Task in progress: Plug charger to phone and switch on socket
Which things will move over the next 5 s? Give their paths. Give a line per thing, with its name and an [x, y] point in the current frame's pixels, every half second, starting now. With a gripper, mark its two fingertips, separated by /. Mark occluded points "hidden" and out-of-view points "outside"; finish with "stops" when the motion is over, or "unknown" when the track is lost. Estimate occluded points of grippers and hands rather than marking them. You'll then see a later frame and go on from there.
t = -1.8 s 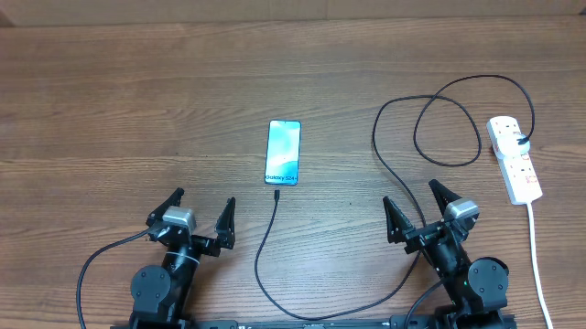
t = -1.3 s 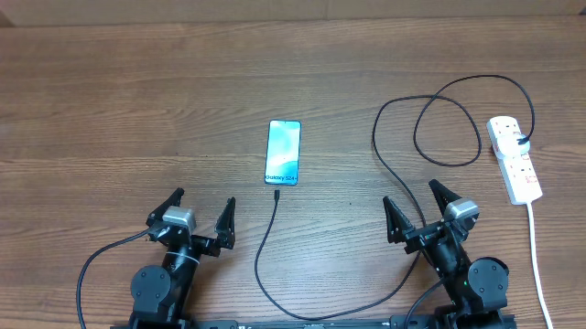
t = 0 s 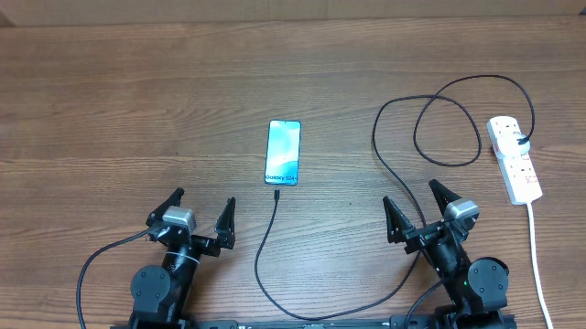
robot's left gripper: [182, 191]/[229, 199] [182, 191]/[229, 199] [182, 191]/[229, 199] [182, 191]/[229, 199] [174, 191]/[222, 197] [175, 186]/[224, 194] [171, 162]/[225, 177] [220, 113]/[269, 114] [268, 133]/[268, 133] [273, 155]/[291, 155] [270, 149]/[303, 149]

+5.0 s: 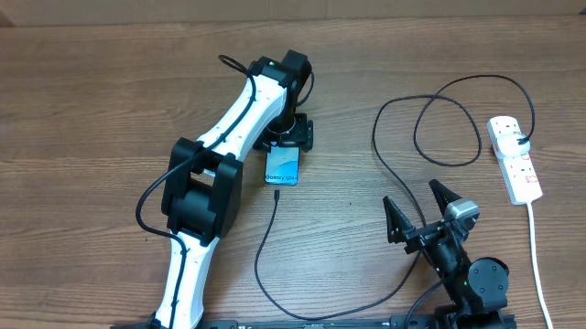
blue-screen Galaxy phone: [283, 153] [283, 153] [281, 154] [275, 154] [269, 154] [262, 154] stops
robot's left gripper: [270, 149]/[303, 149] [263, 149]/[299, 149] [263, 153]/[296, 153] [252, 160]/[292, 160] [242, 159]/[282, 157] [237, 158]/[277, 155] [240, 160]/[279, 156] [241, 159]/[280, 155] [242, 157]/[281, 149] [239, 165]/[278, 158] [242, 166]/[274, 160]

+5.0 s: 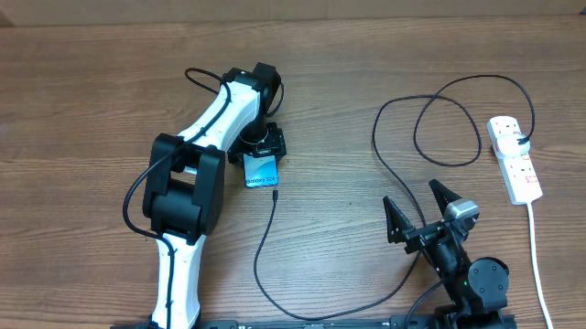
blue-screen Galaxy phone: [259, 155] [259, 156] [257, 154] [266, 151] [272, 150] [274, 151] [274, 151] [274, 151] [272, 153] [275, 157] [279, 158]
robot's left gripper: [242, 166]/[274, 160] [243, 166]/[273, 160] [245, 164]/[273, 155] [255, 162]/[283, 152] [258, 161]/[285, 151] [257, 161]/[290, 148] [248, 151]/[287, 140] [253, 148]/[291, 140] [253, 148]/[287, 142] [261, 151]/[291, 147] [265, 153]/[295, 148]
robot's right gripper: [389, 198]/[432, 182] [389, 198]/[432, 182] [384, 201]/[426, 182] [386, 168]/[427, 161] [326, 143]/[350, 146] [287, 167]/[314, 169] [287, 165]/[317, 168] [287, 165]/[317, 168] [288, 164]/[318, 166] [282, 170]/[313, 172] [261, 162]/[290, 164]

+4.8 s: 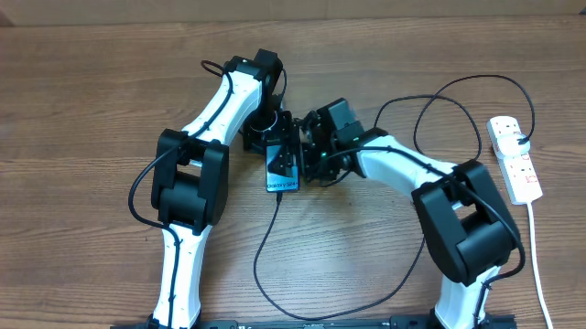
blue-screen Galaxy phone: [282, 159] [275, 156] [270, 156] [266, 157] [264, 155] [267, 143] [271, 132] [273, 129] [274, 128] stops
robot's left gripper: [267, 154]/[297, 149] [260, 152]/[291, 147] [254, 151]/[292, 144] [254, 150]/[292, 144] [253, 150]/[291, 143] [263, 136]/[291, 123] [288, 123]/[299, 112] [297, 118]/[297, 118] [296, 118]/[297, 118] [295, 116]/[295, 116] [294, 122]/[296, 117]
robot's right gripper: [270, 169]/[300, 171] [266, 162]/[284, 163] [270, 161]/[281, 162] [274, 160]/[276, 161] [272, 161]/[272, 161] [273, 156]/[273, 156] [277, 141]/[277, 141] [285, 139]/[286, 141] [282, 140]/[286, 148] [281, 146]/[282, 148] [284, 149]/[284, 149]

